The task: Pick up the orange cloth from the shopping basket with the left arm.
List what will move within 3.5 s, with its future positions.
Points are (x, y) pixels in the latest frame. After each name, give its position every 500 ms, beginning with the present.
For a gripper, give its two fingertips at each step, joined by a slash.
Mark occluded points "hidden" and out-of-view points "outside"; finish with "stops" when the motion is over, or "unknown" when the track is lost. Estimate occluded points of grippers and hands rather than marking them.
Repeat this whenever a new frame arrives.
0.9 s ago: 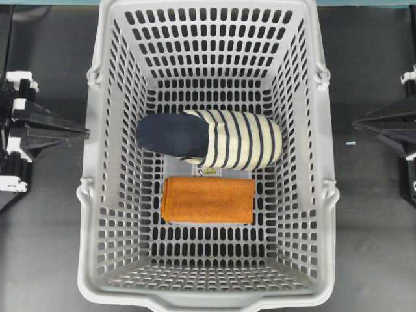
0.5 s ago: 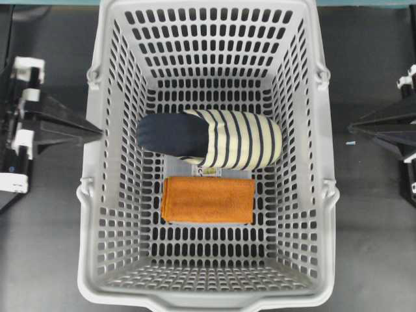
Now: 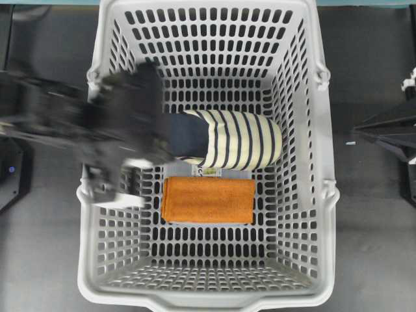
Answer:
orange cloth: (208, 200) (208, 200) (208, 200) (207, 201) (206, 201) (199, 169) (196, 157) (195, 158)
robot's left gripper: (186, 154)/(185, 160) (222, 171)/(218, 220) (220, 178)/(216, 228) (214, 184)/(211, 225) (214, 194)/(213, 205) (218, 151)/(218, 166) (204, 142)/(204, 158) (206, 144)/(206, 159)

